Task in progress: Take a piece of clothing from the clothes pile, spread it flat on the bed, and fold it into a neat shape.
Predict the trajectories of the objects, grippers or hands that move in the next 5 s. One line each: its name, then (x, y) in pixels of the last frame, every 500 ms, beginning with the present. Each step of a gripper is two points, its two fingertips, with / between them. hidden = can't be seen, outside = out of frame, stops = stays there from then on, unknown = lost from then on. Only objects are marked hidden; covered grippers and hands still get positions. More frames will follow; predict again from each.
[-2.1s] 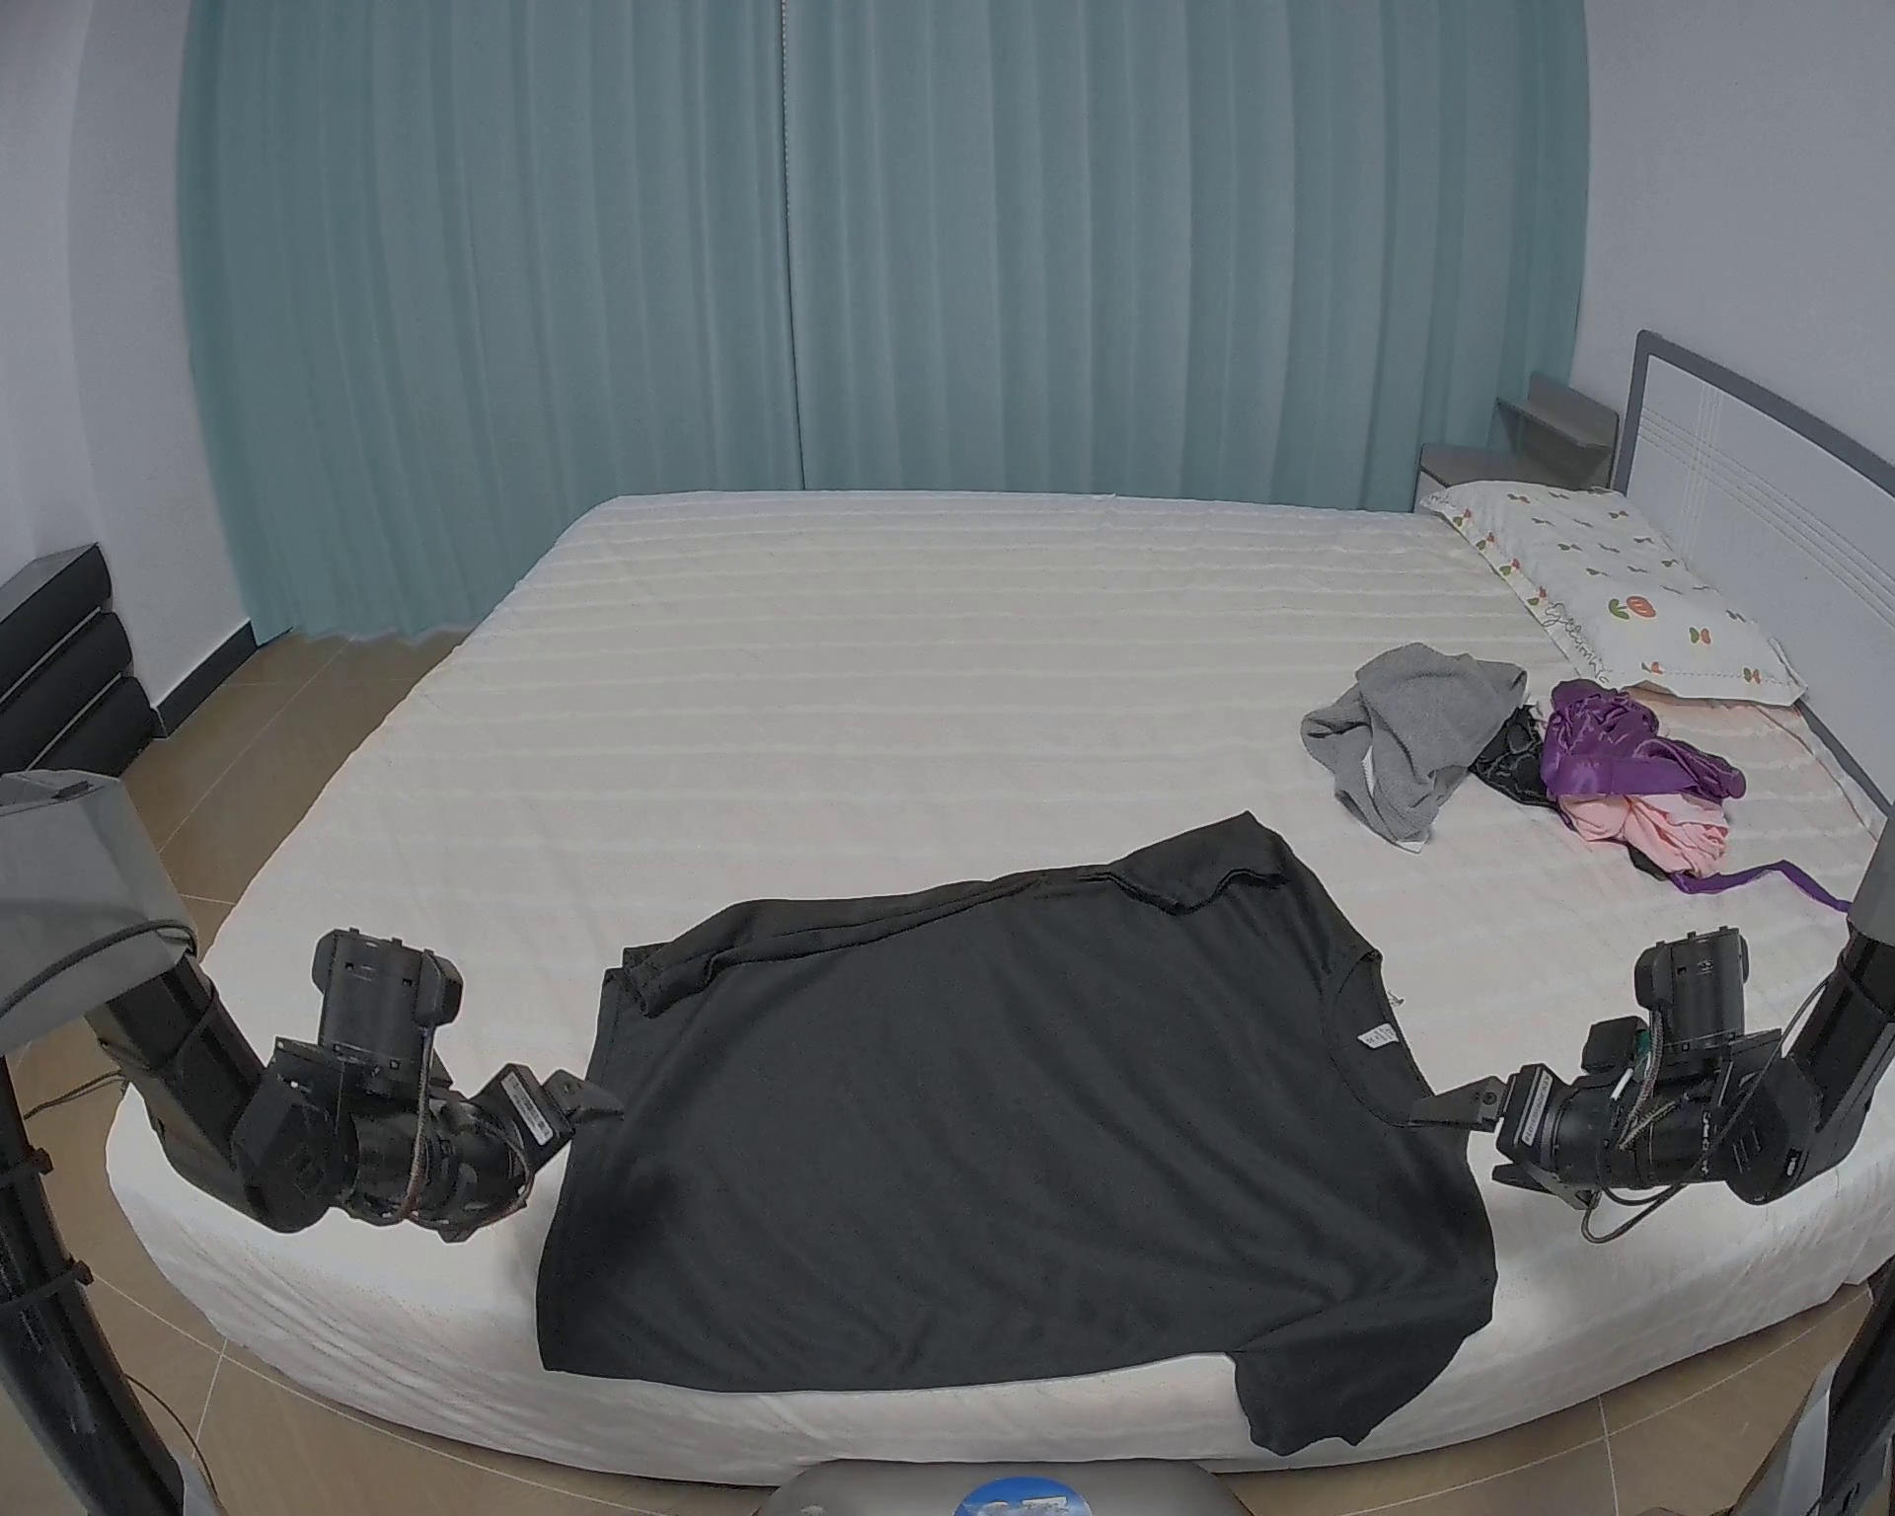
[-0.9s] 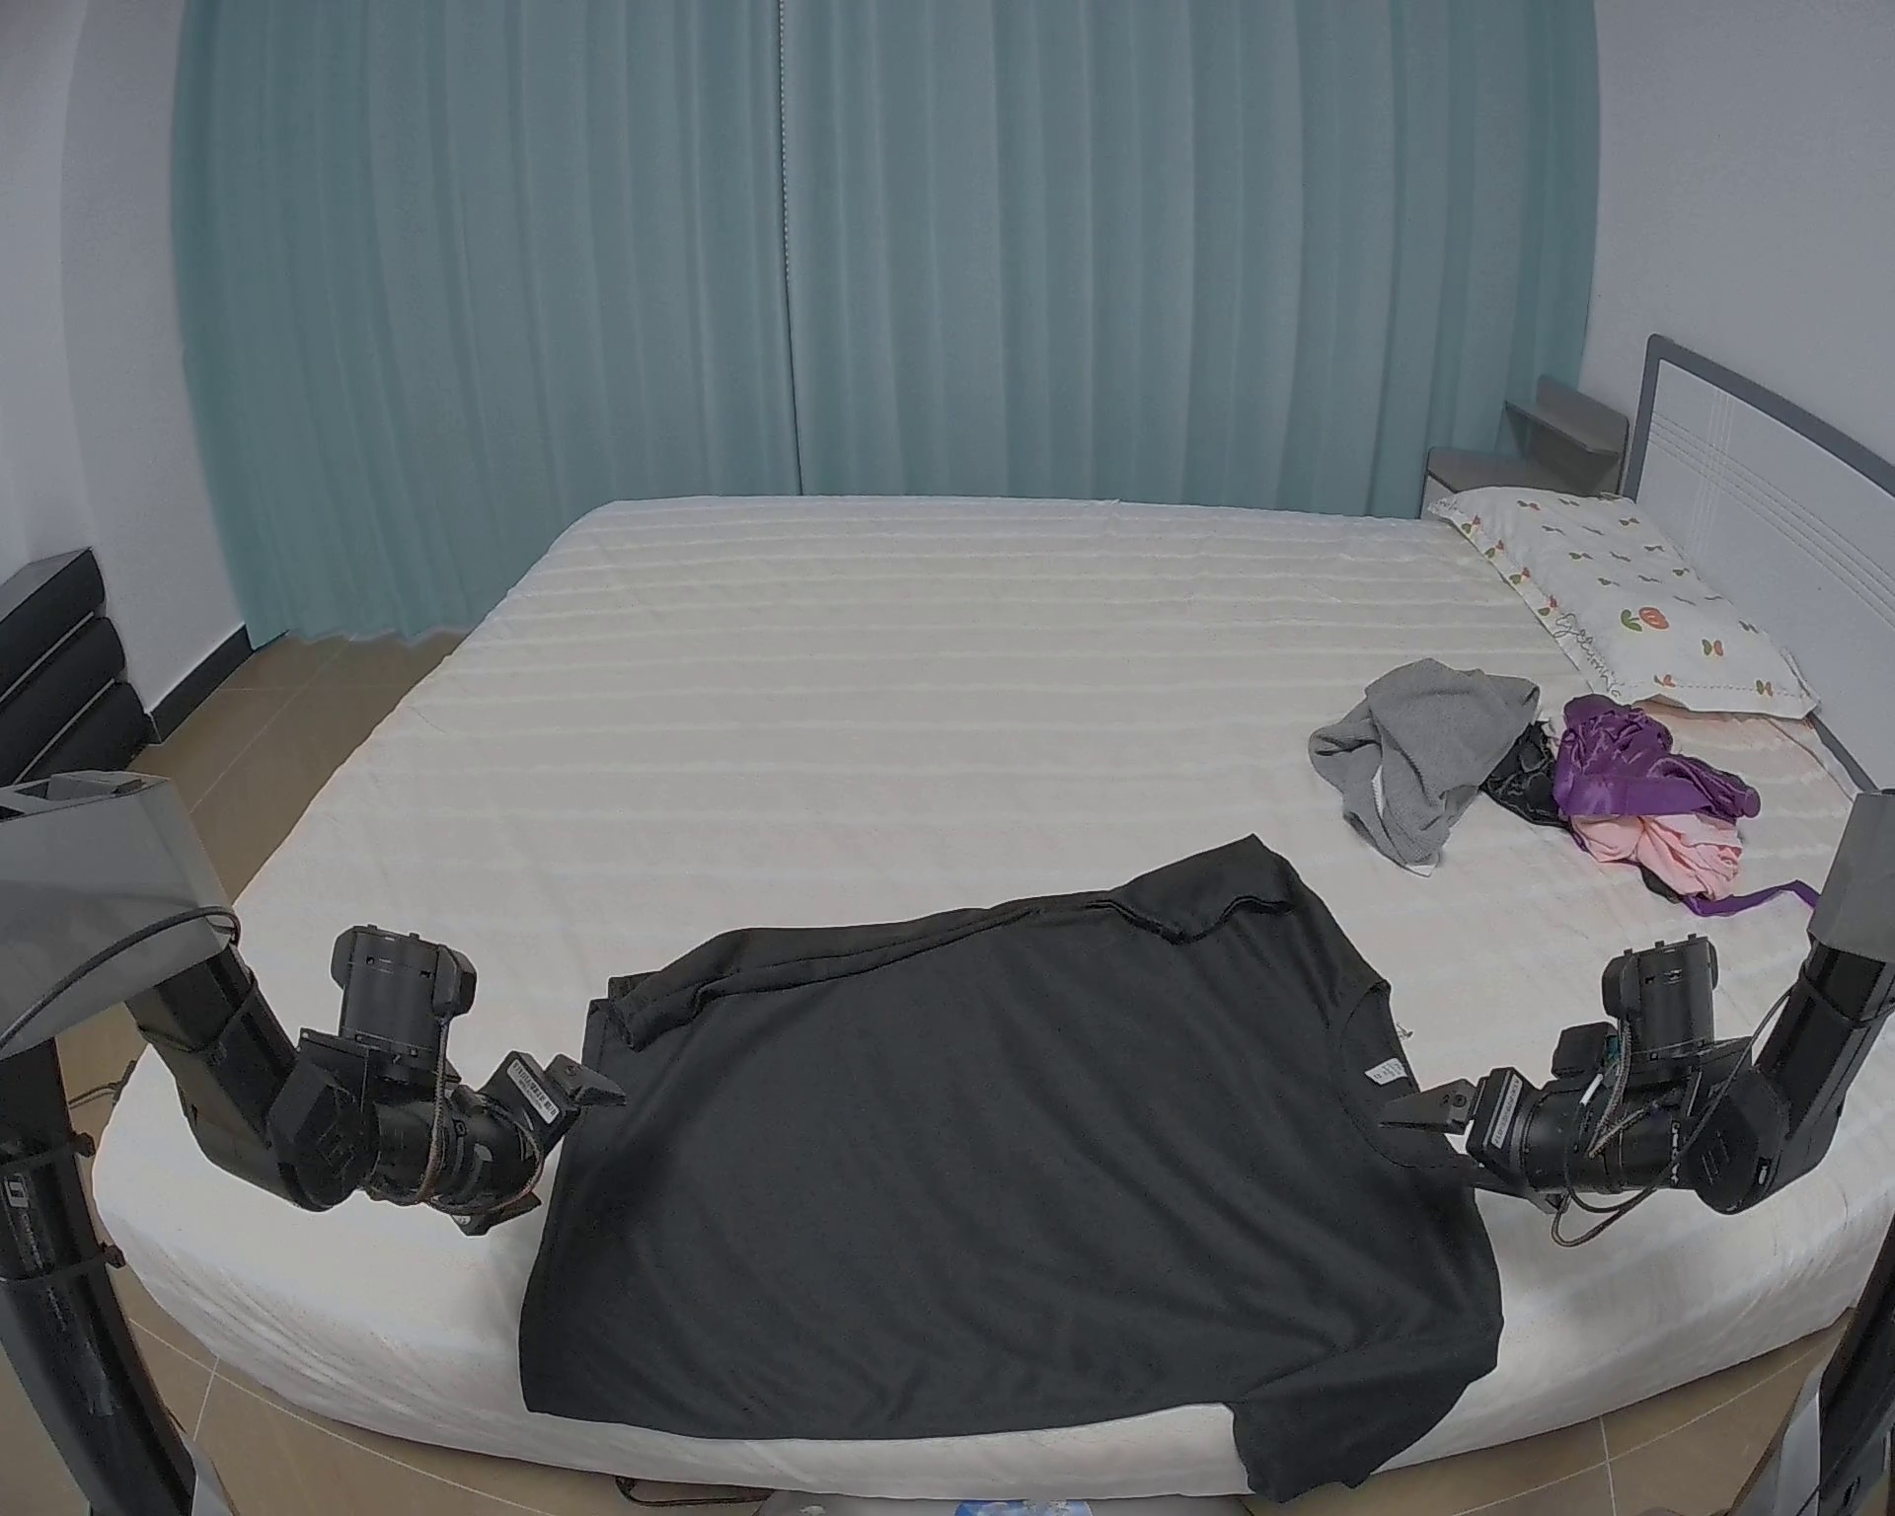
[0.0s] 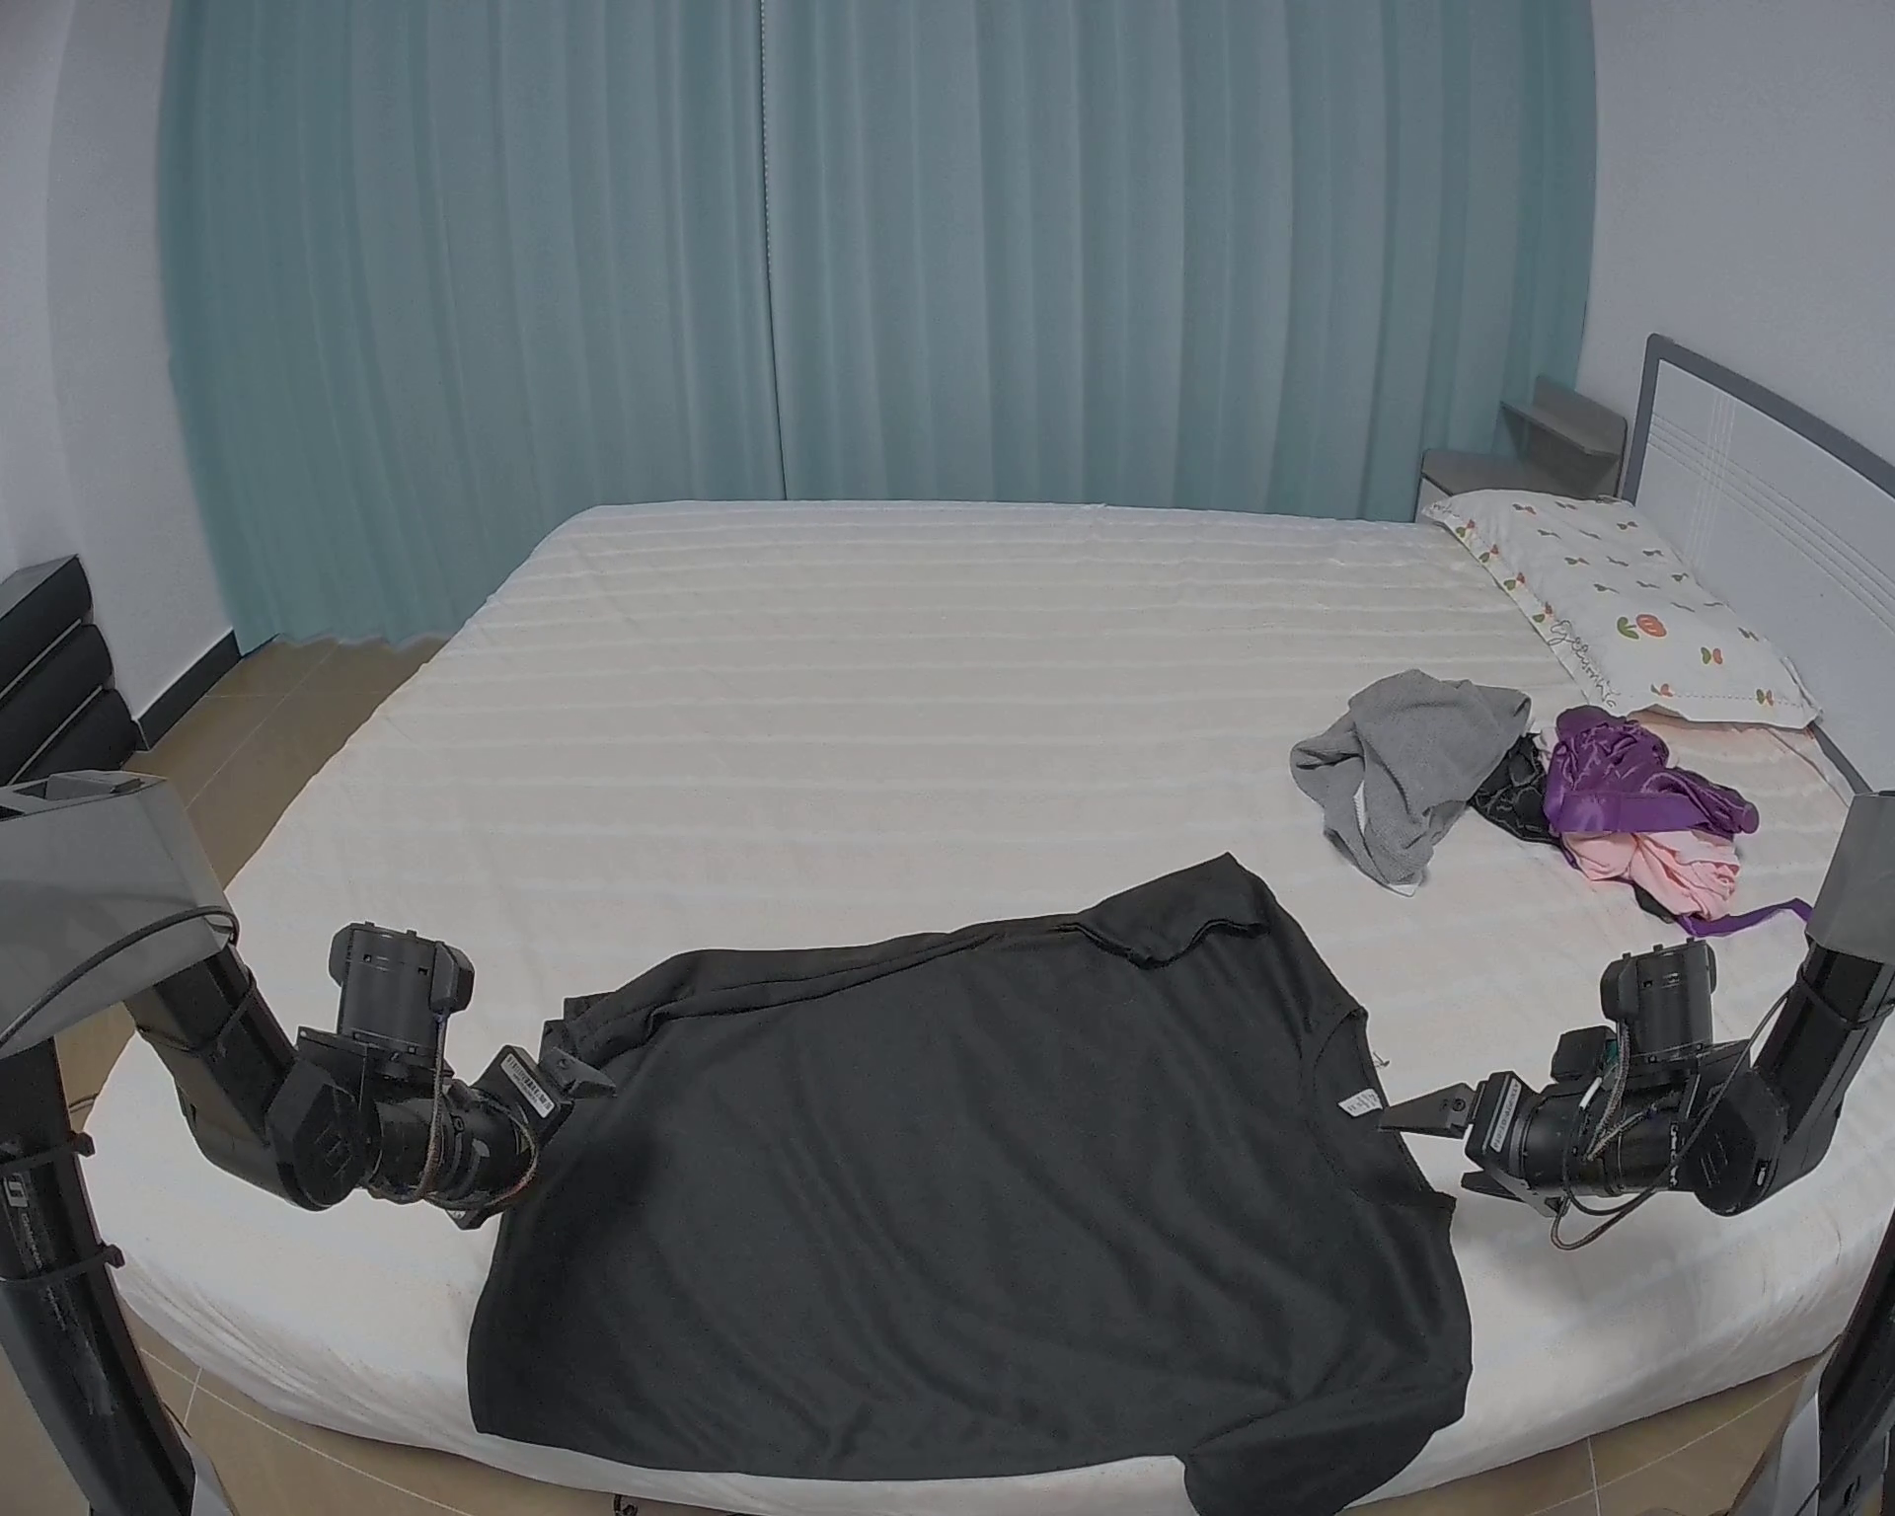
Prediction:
robot's left gripper: (525, 1190)/(606, 1092) (528, 1169)/(608, 1071) (550, 1051)/(638, 969) (571, 1016)/(628, 965) (565, 933)/(569, 928) (535, 894)/(538, 888) (542, 874)/(544, 869) stops
robot's right gripper: (1386, 1123)/(1465, 1181) (1385, 1122)/(1465, 1179) (1385, 1121)/(1465, 1178) (1385, 1120)/(1465, 1178) (1383, 1125)/(1463, 1182) (1354, 1037)/(1429, 1101) (1265, 903)/(1344, 966) (1172, 898)/(1259, 956) (1163, 877)/(1247, 933) (1207, 755)/(1280, 809) (1253, 845)/(1326, 899)

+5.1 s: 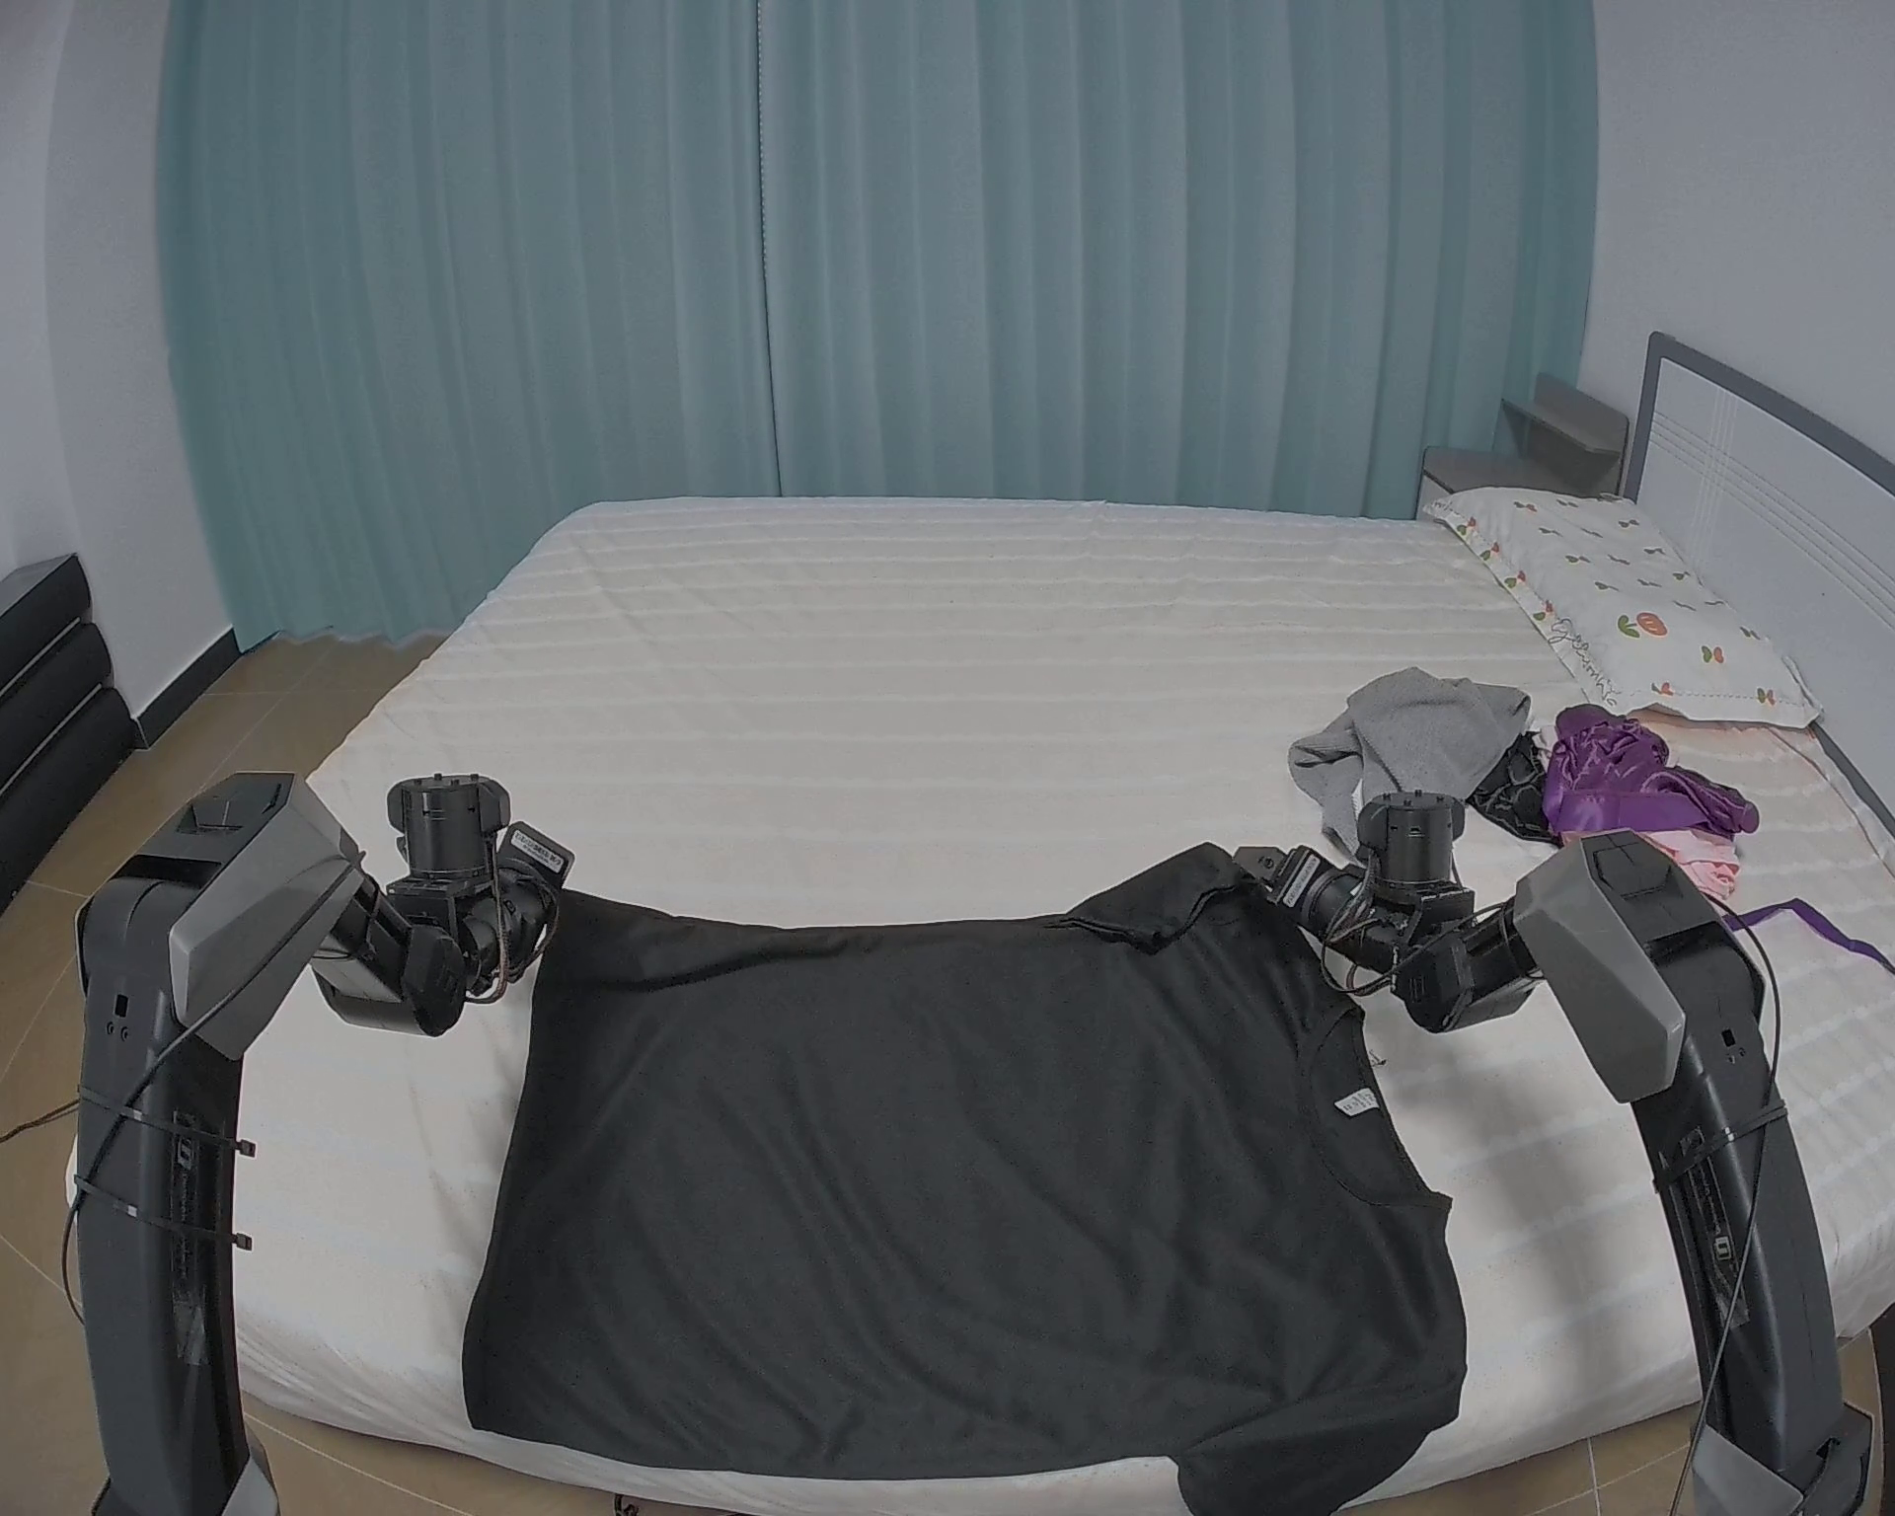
black T-shirt: (962, 1193) (961, 1191) (960, 1189) (959, 1188) (959, 1190) (963, 1169) (983, 1153) (1003, 1176) stops
robot's left gripper: (551, 883)/(554, 878) (551, 883)/(554, 877) (551, 878)/(554, 873) (546, 860)/(548, 854) (548, 868)/(550, 862) (546, 866)/(549, 861) (515, 817)/(517, 811) (520, 819)/(522, 814) (595, 902)/(646, 815) (625, 923)/(692, 845) (640, 940)/(680, 899)
robot's right gripper: (1253, 857)/(1325, 911) (1285, 903)/(1295, 911) (1311, 872)/(1315, 875) (1301, 883)/(1306, 886) (1231, 883)/(1307, 933) (1286, 886)/(1290, 889) (1336, 804)/(1340, 808) (1323, 810)/(1327, 813) (1318, 858)/(1322, 861) (1315, 885)/(1319, 888) (1315, 885)/(1319, 888)

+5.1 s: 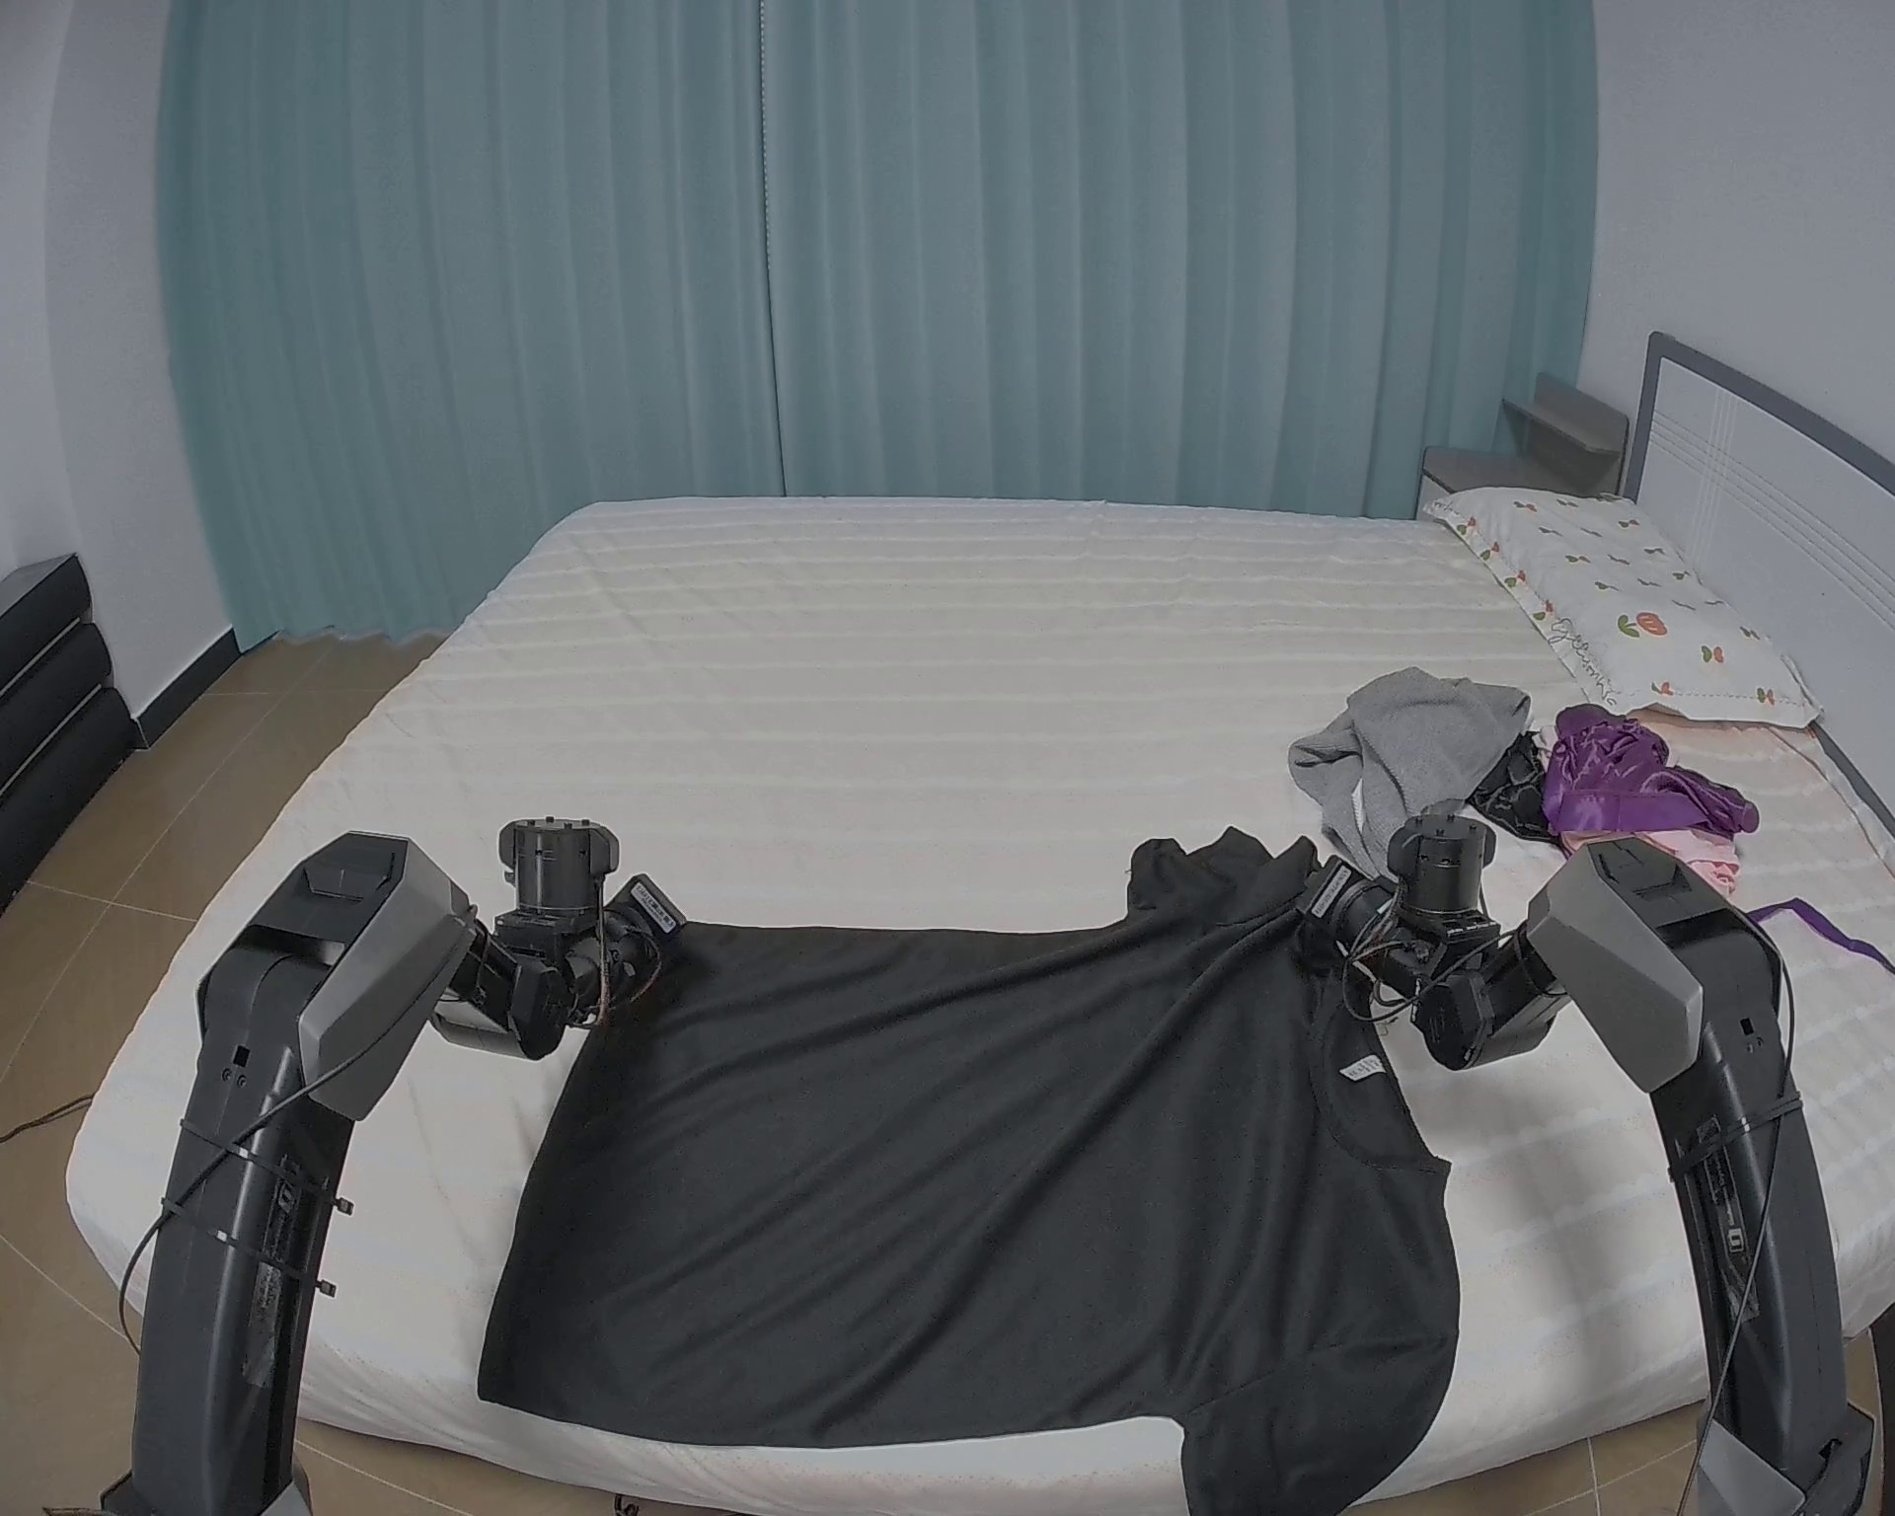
black T-shirt: (1004, 1178) (995, 1167) (977, 1125) (962, 1096) (964, 1099) (965, 1119) (965, 1128) (965, 1128) (965, 1128) (965, 1103) (965, 1062)
robot's left gripper: (652, 934)/(666, 920) (623, 886)/(627, 881) (554, 834)/(557, 829) (526, 820)/(529, 814) (547, 813)/(551, 808) (568, 846)/(571, 841) (549, 898)/(606, 815) (536, 929)/(590, 837) (510, 1064)/(565, 957) (499, 1188)/(552, 1073) (493, 1200)/(551, 1089)
robot's right gripper: (1315, 884)/(1319, 887) (1319, 861)/(1324, 865) (1324, 792)/(1328, 795) (1299, 735)/(1303, 738) (1307, 782)/(1312, 785) (1301, 828)/(1306, 831) (1264, 827)/(1340, 870) (1308, 871)/(1387, 925) (1369, 1005)/(1447, 1074) (1402, 1129)/(1466, 1210) (1400, 1147)/(1464, 1225)

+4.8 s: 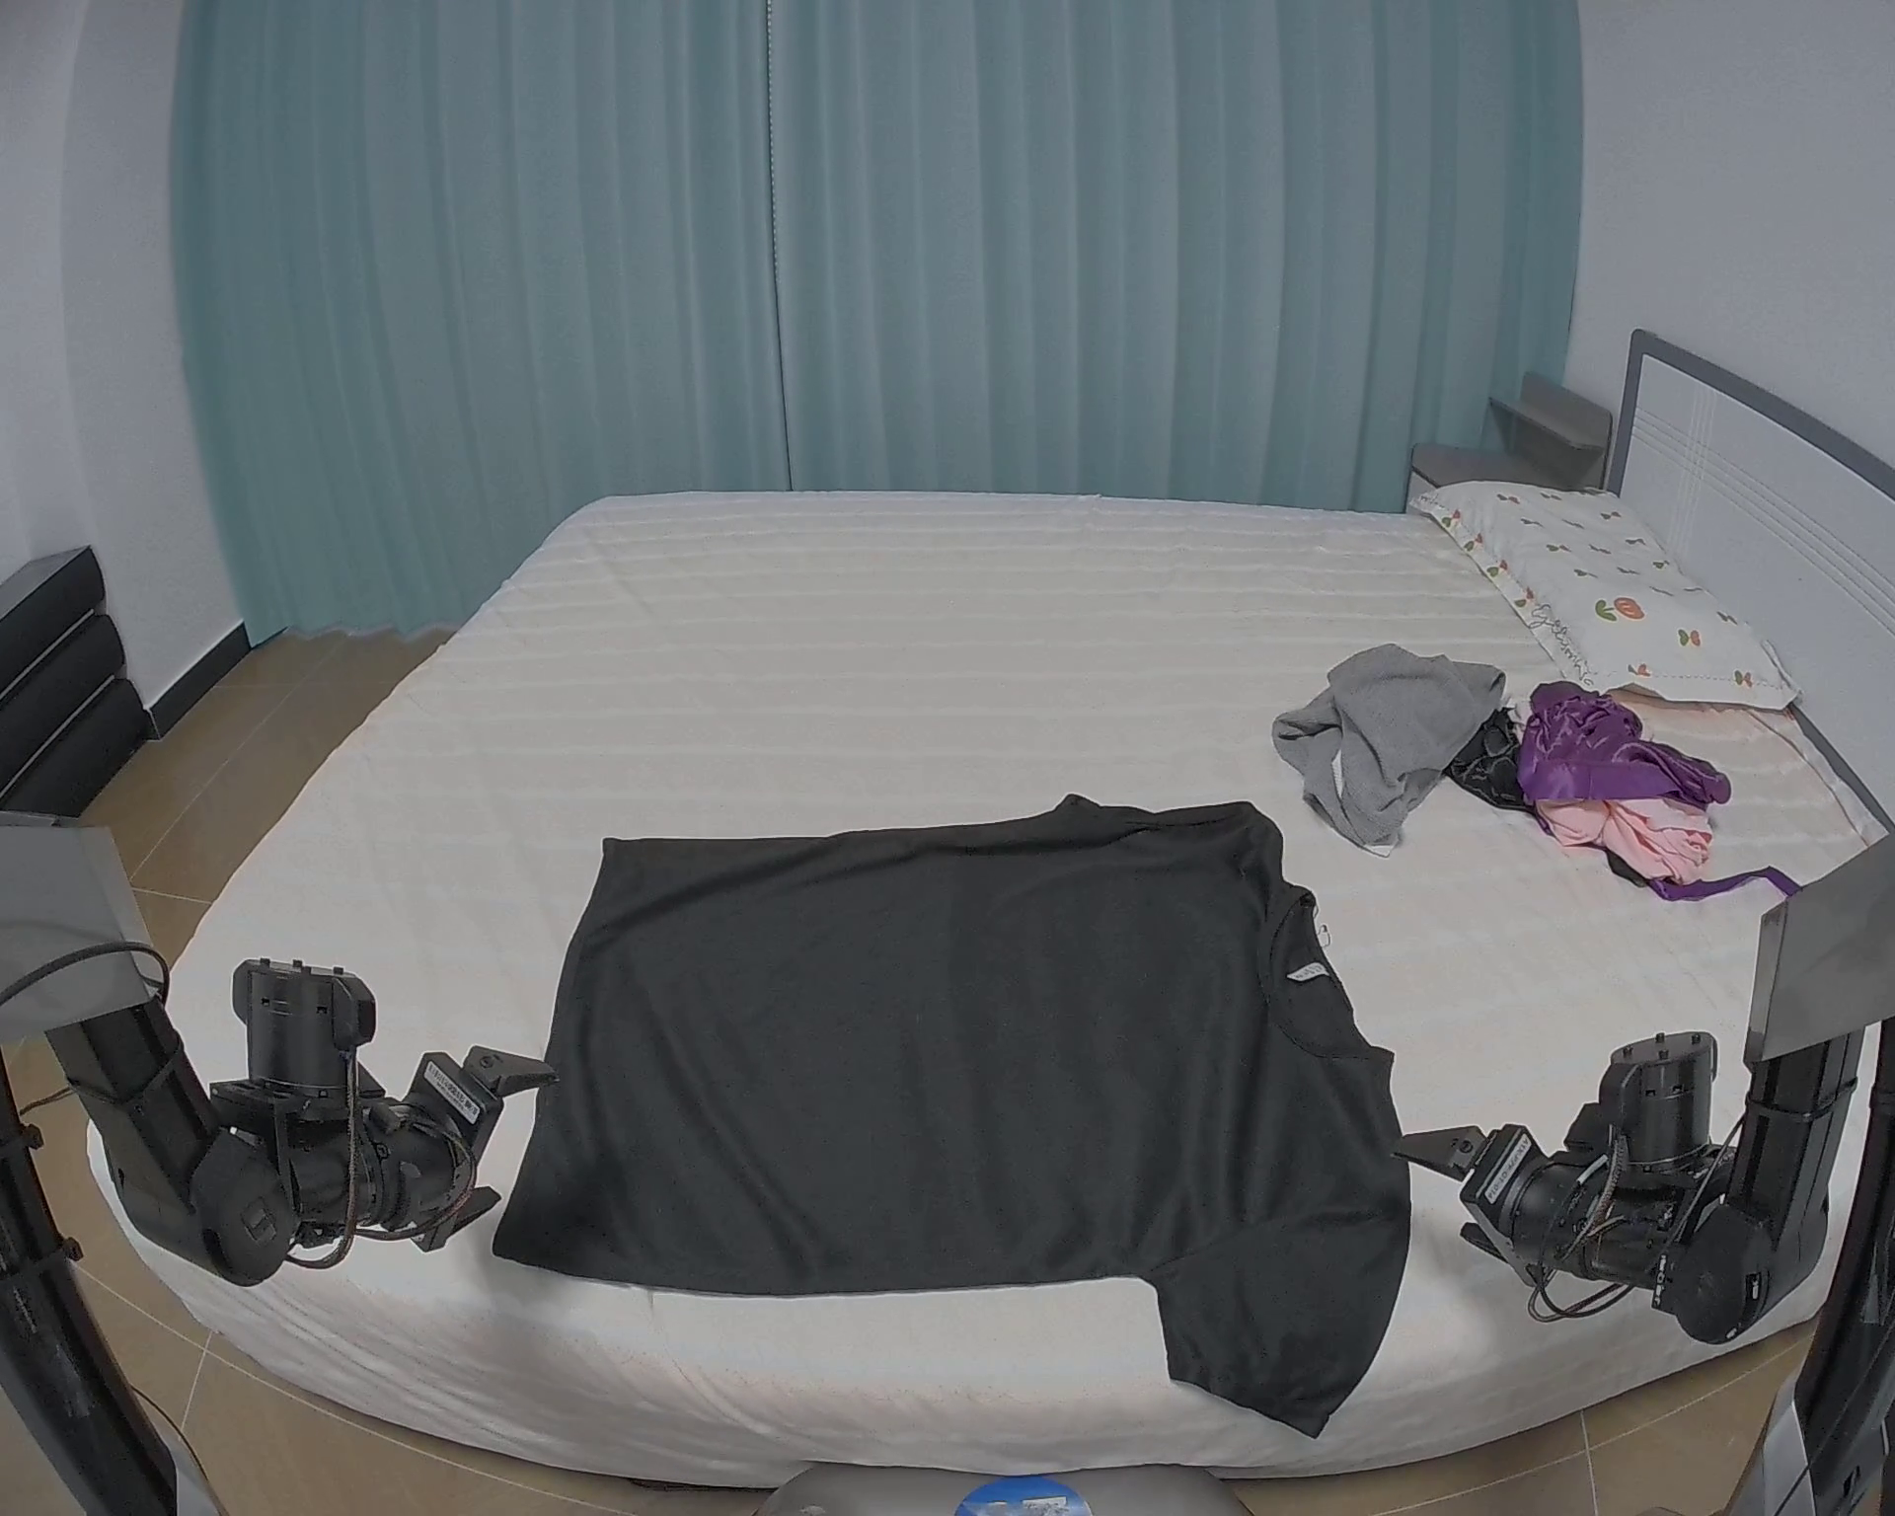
robot's left gripper: (495, 1193)/(549, 1078) (490, 1228)/(562, 1133) (487, 1244)/(579, 1168) (522, 1214)/(528, 1210) (515, 1220)/(521, 1216) (513, 1220)/(519, 1216) (510, 1223)/(516, 1219) (497, 1242)/(503, 1238) (476, 1252)/(483, 1249) (480, 1265)/(487, 1262) (483, 1227)/(489, 1224)
robot's right gripper: (1403, 1149)/(1468, 1229) (1384, 1177)/(1451, 1251) (1378, 1194)/(1446, 1266) (1366, 1212)/(1441, 1275) (1329, 1214)/(1407, 1270) (1380, 1270)/(1385, 1273) (1419, 1267)/(1423, 1269) (1433, 1296)/(1438, 1297) (1451, 1312)/(1456, 1313) (1446, 1284)/(1451, 1285) (1440, 1238)/(1444, 1239)

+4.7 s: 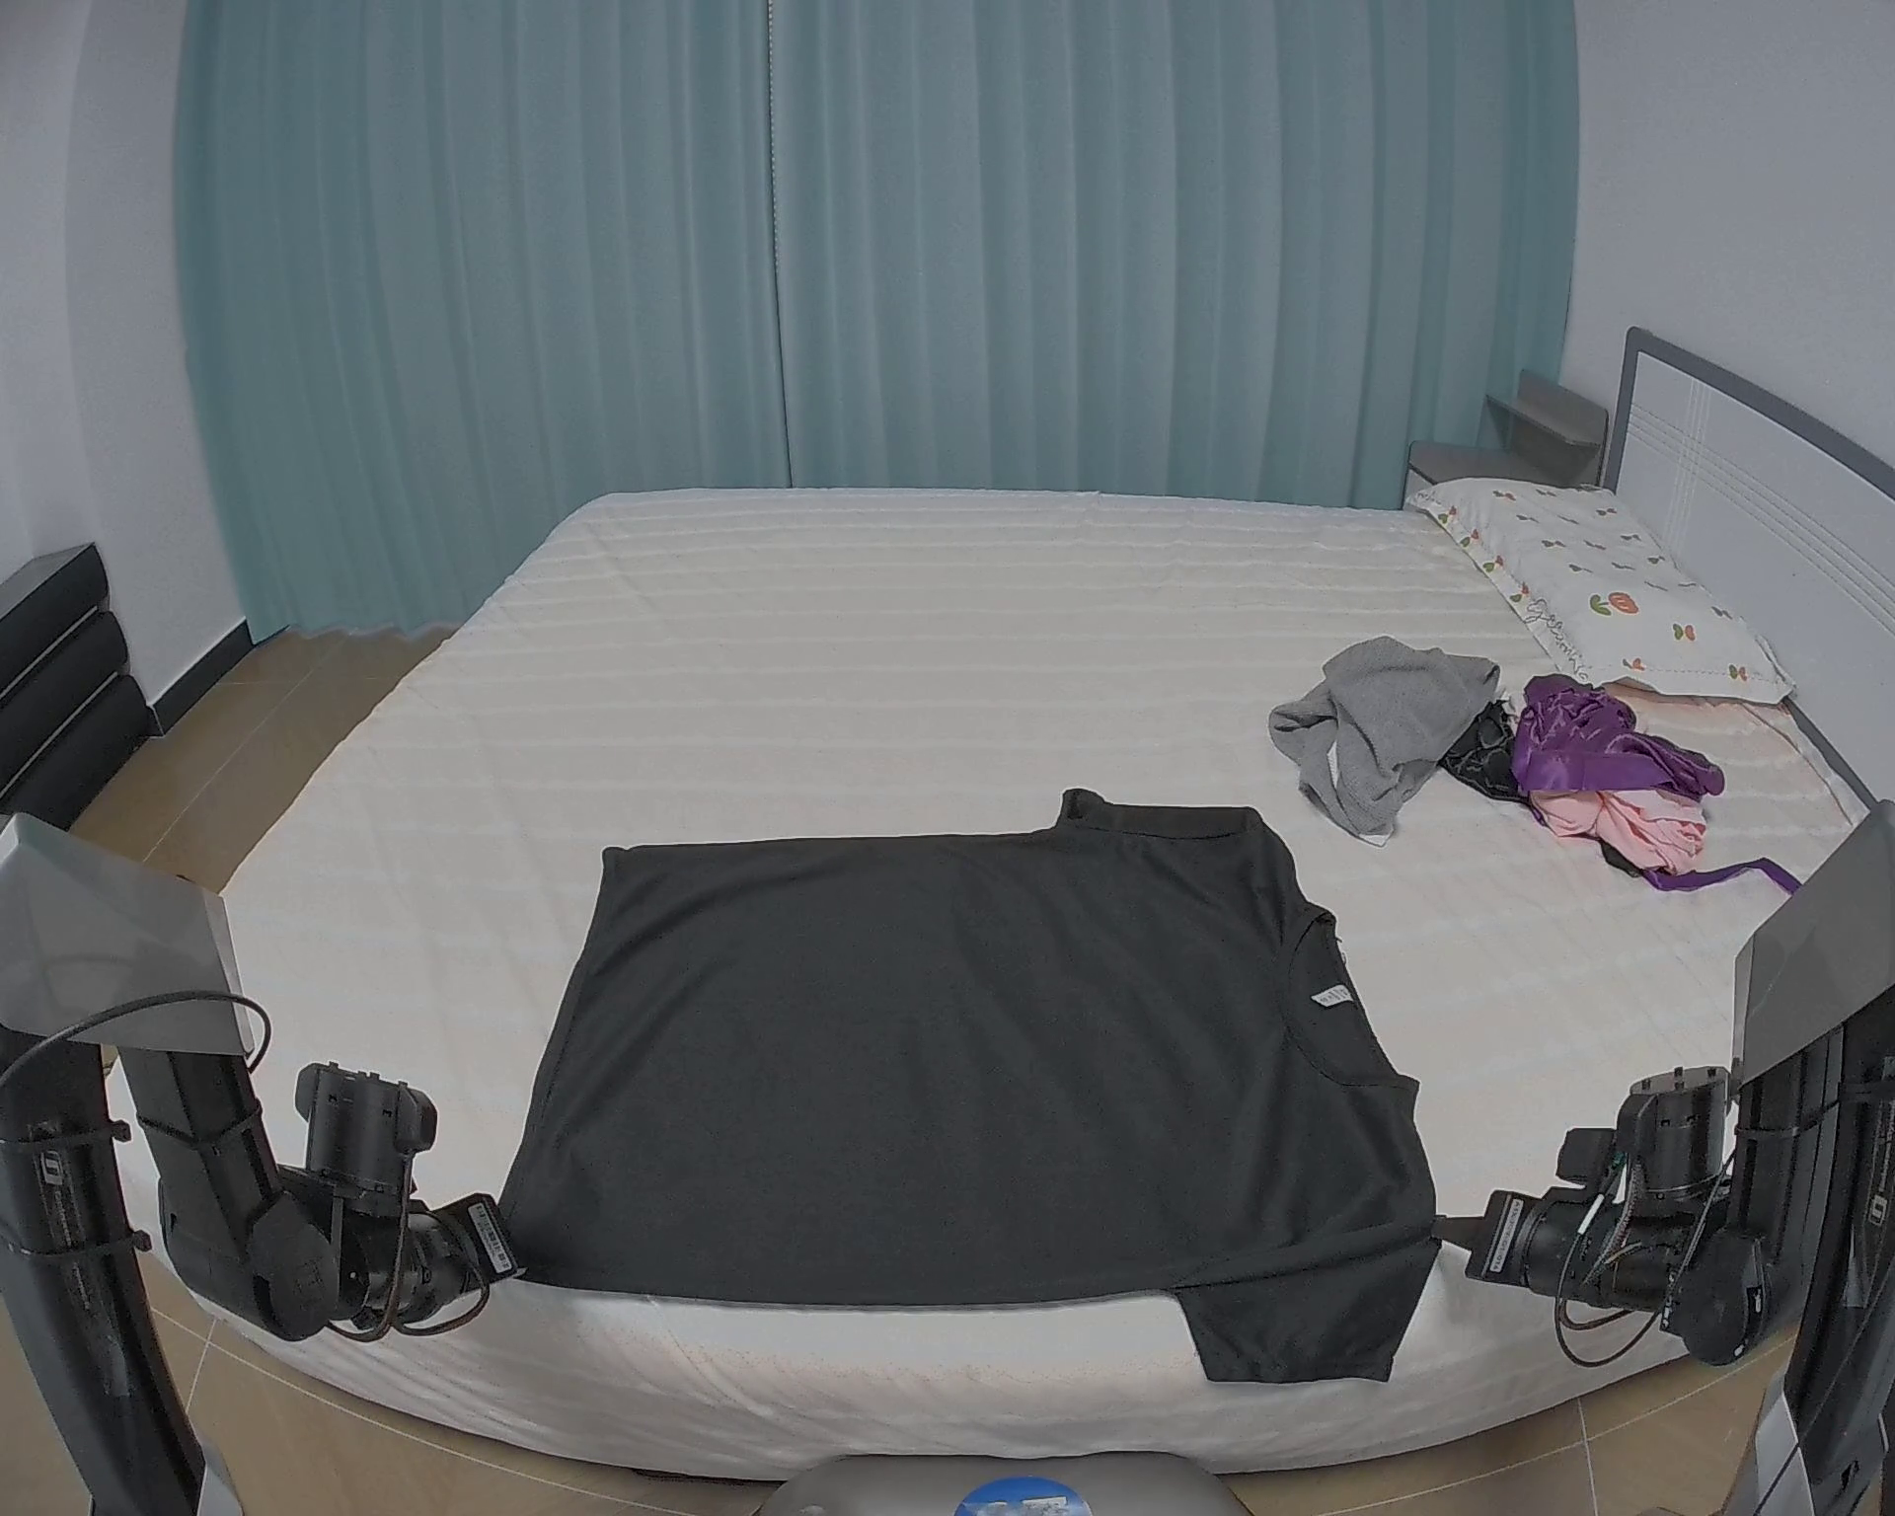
black T-shirt: (980, 1075) (977, 1072) (977, 1081) (977, 1081) (977, 1081) (977, 1080) (975, 1076) (973, 1084) (972, 1095) (971, 1110) (970, 1133)
robot's left gripper: (483, 1258)/(489, 1255) (483, 1232)/(489, 1228) (449, 1273)/(538, 1231) (480, 1269)/(583, 1242) (497, 1261)/(590, 1240) (509, 1261)/(515, 1260) (483, 1240)/(488, 1238) (459, 1208)/(465, 1205) (450, 1257)/(456, 1255) (440, 1307)/(446, 1306) (429, 1332)/(436, 1332)
robot's right gripper: (1442, 1230)/(1448, 1231) (1436, 1249)/(1441, 1250) (1426, 1267)/(1430, 1268) (1426, 1268)/(1430, 1269) (1424, 1269)/(1428, 1270) (1425, 1268)/(1429, 1269) (1432, 1234)/(1437, 1236) (1448, 1202)/(1453, 1204) (1464, 1270)/(1468, 1271) (1480, 1315)/(1484, 1315) (1493, 1350)/(1498, 1350)

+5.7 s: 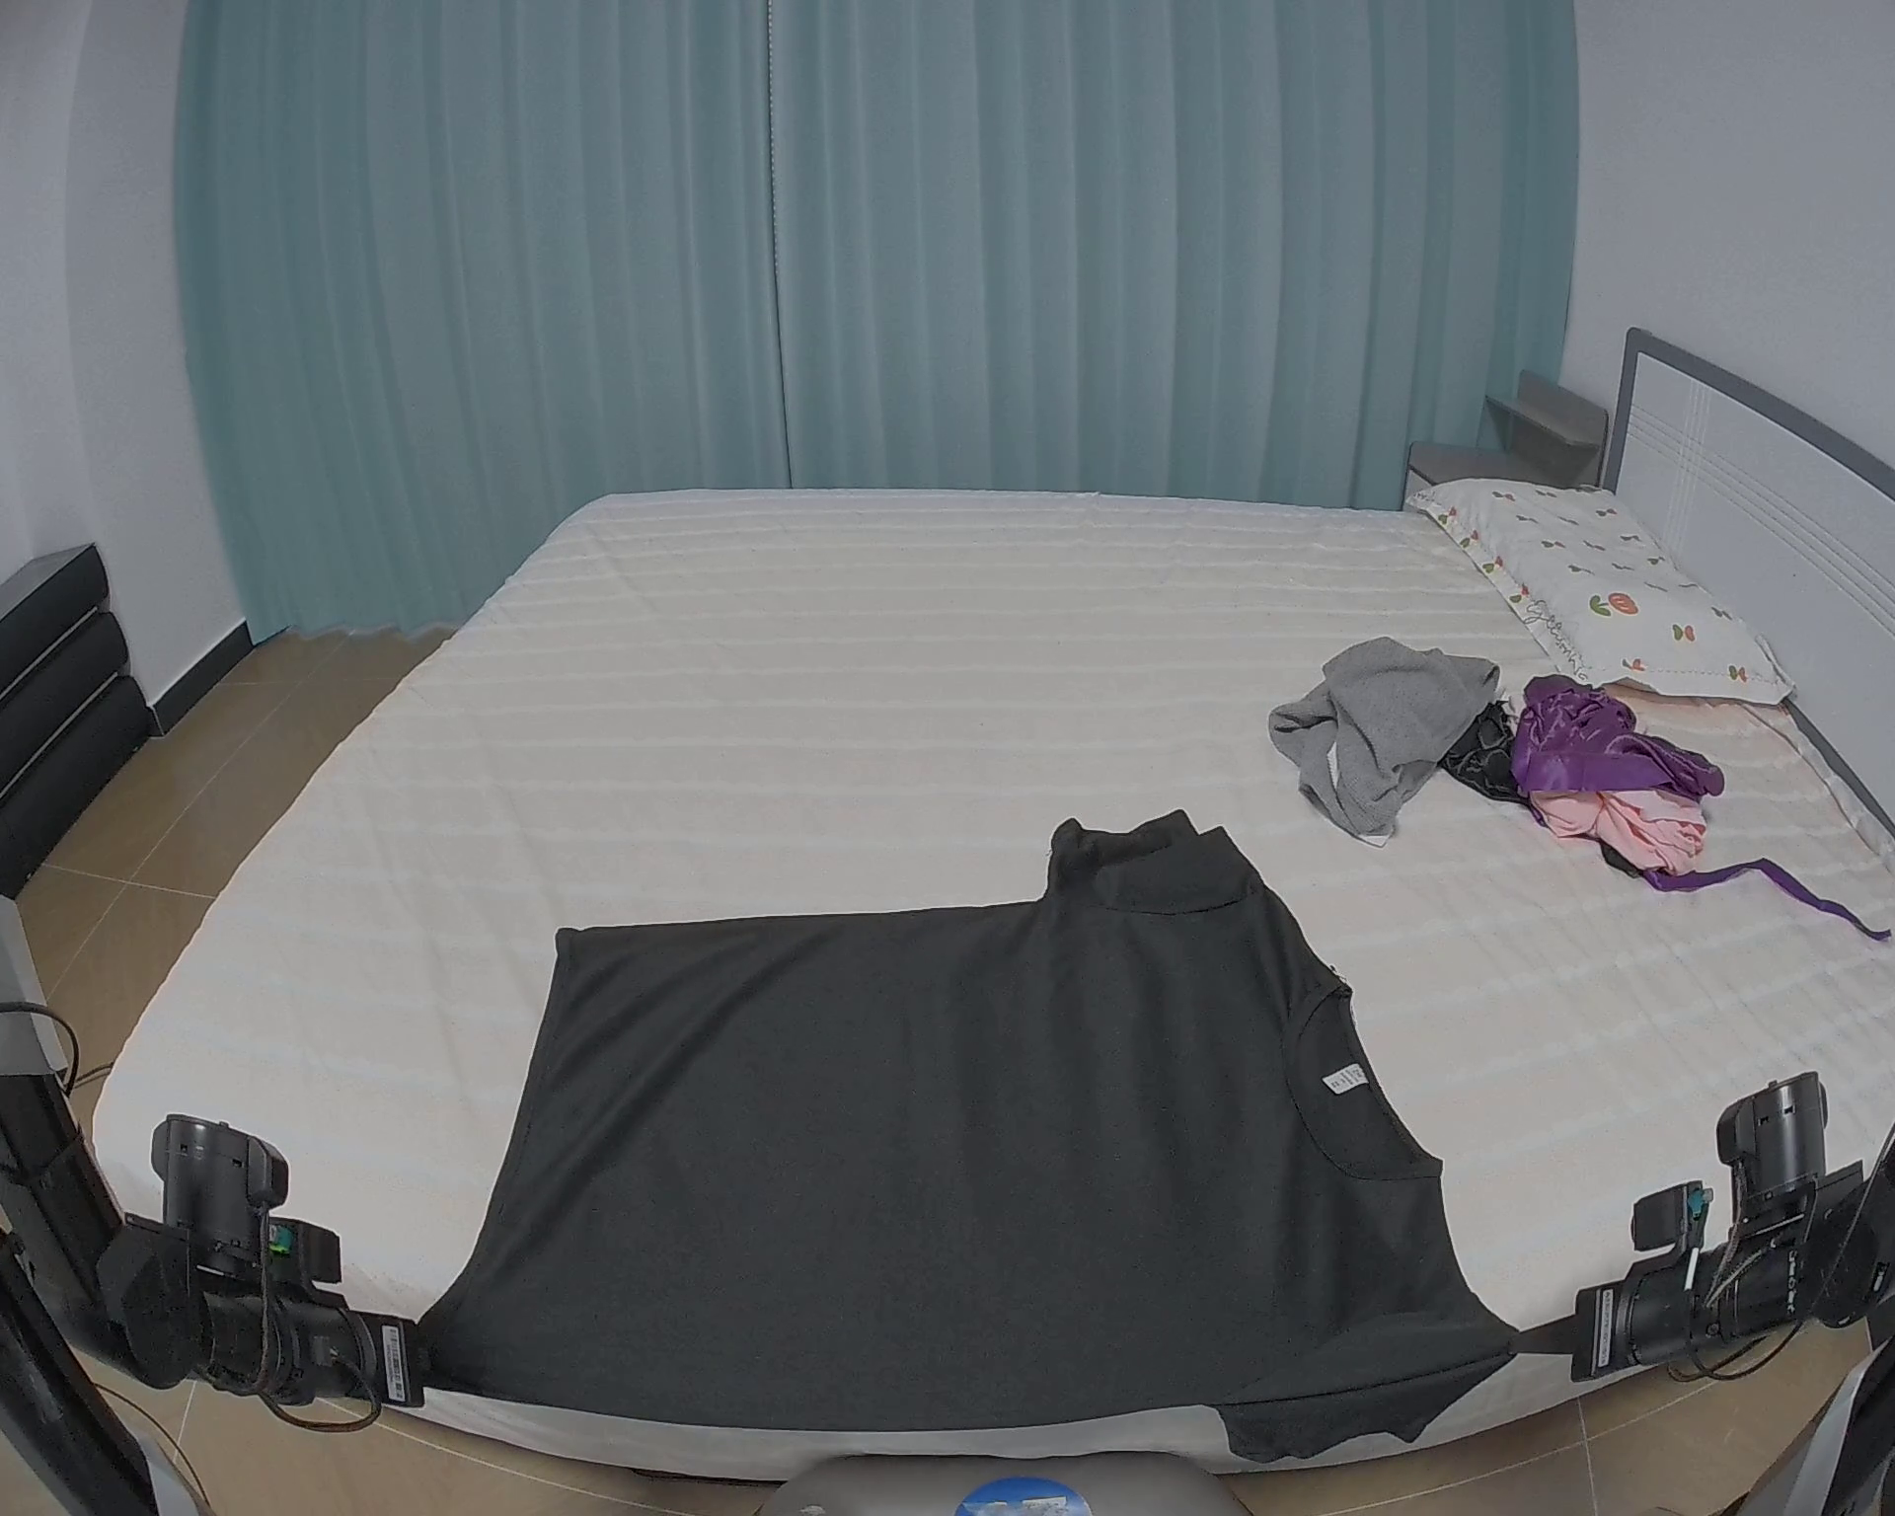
black T-shirt: (968, 1164) (972, 1133) (975, 1102) stops
robot's left gripper: (415, 1362)/(422, 1363) (413, 1215)/(419, 1213) (417, 1177)/(423, 1175) (426, 1146)/(432, 1144) (432, 1166)/(438, 1164) (436, 1147)/(442, 1145) (469, 1131)/(475, 1130) (510, 1125)/(515, 1123) (526, 1128)/(532, 1125) (491, 1150)/(585, 1095) (470, 1131)/(548, 1048)
robot's right gripper: (1517, 1343)/(1521, 1342) (1515, 1205)/(1520, 1205) (1503, 1176)/(1508, 1176) (1484, 1141)/(1489, 1142) (1495, 1133)/(1500, 1133) (1482, 1102)/(1487, 1103) (1440, 1080)/(1445, 1081) (1412, 1076)/(1417, 1077) (1391, 1092)/(1396, 1093) (1341, 1084)/(1424, 1118) (1357, 1056)/(1425, 1119)

